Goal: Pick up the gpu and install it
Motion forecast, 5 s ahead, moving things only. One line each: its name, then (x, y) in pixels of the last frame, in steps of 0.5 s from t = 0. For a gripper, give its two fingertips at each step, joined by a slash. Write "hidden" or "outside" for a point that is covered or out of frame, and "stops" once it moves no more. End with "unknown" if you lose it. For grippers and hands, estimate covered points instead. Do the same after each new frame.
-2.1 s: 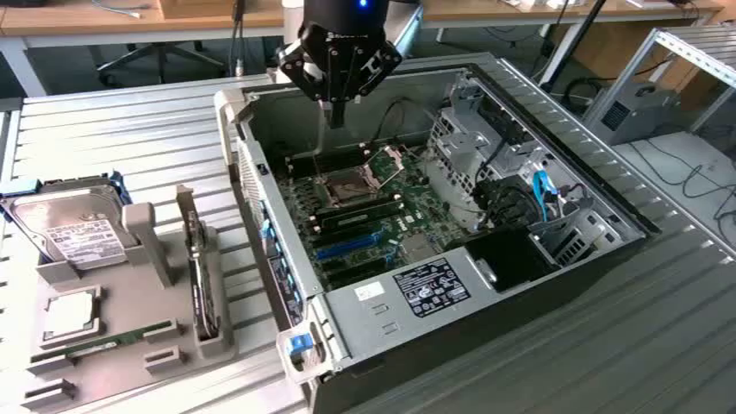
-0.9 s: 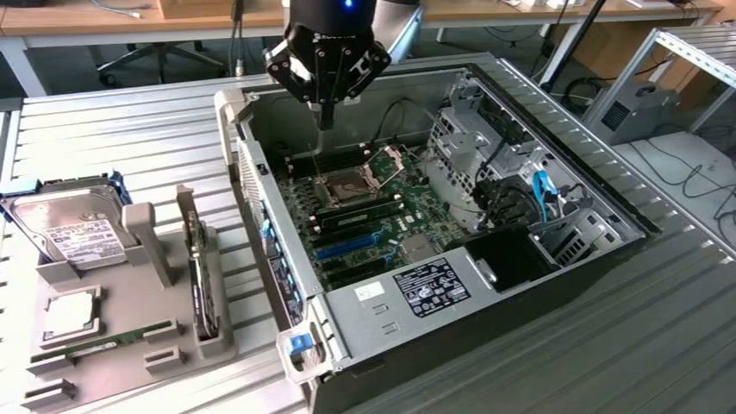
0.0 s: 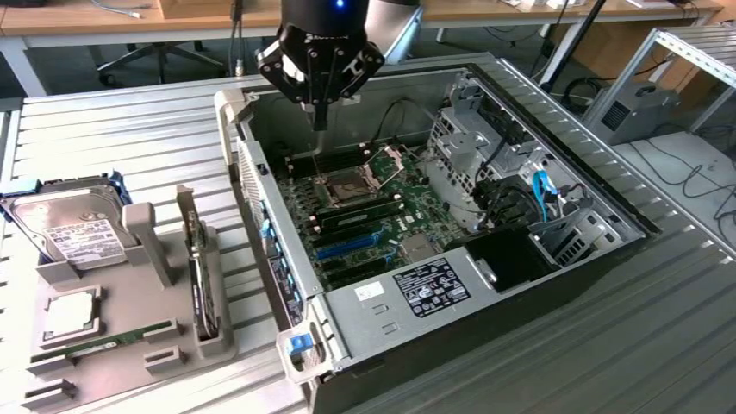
gripper: (320, 125)/(319, 125) (315, 126)/(315, 126) (312, 126)/(312, 126) (310, 126)/(309, 127) (307, 127)/(307, 127) (305, 127)/(304, 128) (301, 128)/(301, 128) (298, 128)/(298, 129) (296, 129)/(295, 129) (291, 130)/(291, 130) (289, 130)/(289, 130)

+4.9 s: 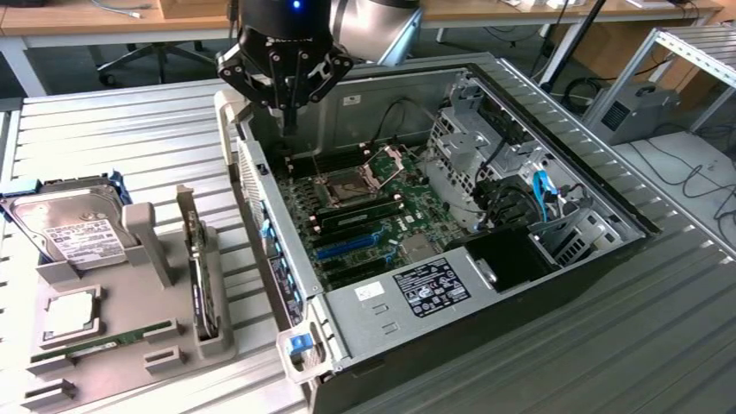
gripper: (290, 130)/(289, 130) (286, 131)/(285, 131) (283, 131)/(283, 131) (280, 132)/(280, 132) (278, 132)/(278, 132) (276, 132)/(276, 132) (274, 133)/(273, 133) (272, 133)/(271, 133) (269, 134)/(268, 134) stops

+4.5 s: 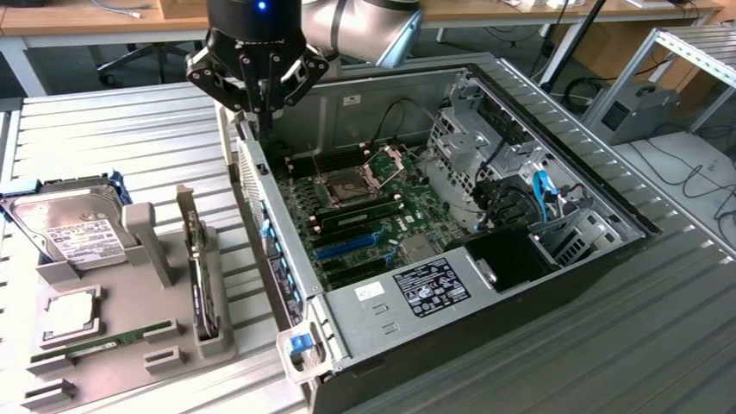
gripper: (267, 134)/(266, 134) (265, 134)/(264, 135) (263, 135)/(262, 135) (260, 135)/(260, 135) (259, 136)/(258, 136) (256, 136)/(256, 136) (254, 136)/(254, 136) (253, 137)/(252, 137) stops

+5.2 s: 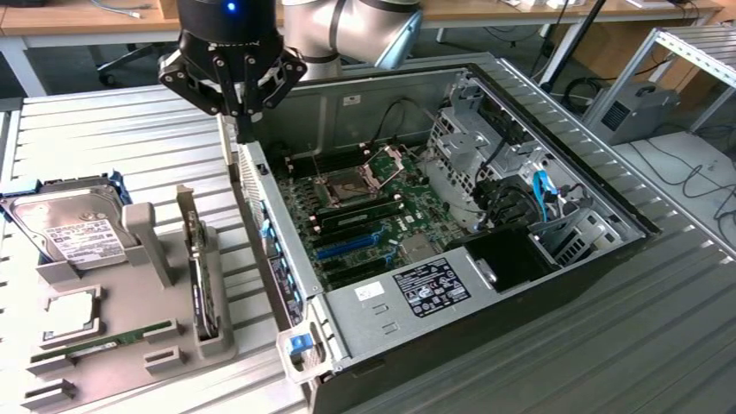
gripper: (247, 138)/(246, 138) (245, 138)/(244, 138) (241, 139)/(241, 139) (239, 139)/(238, 139) (234, 140)/(234, 140) (233, 140)/(232, 140) (231, 140)/(231, 140) (211, 144)/(210, 144) stops

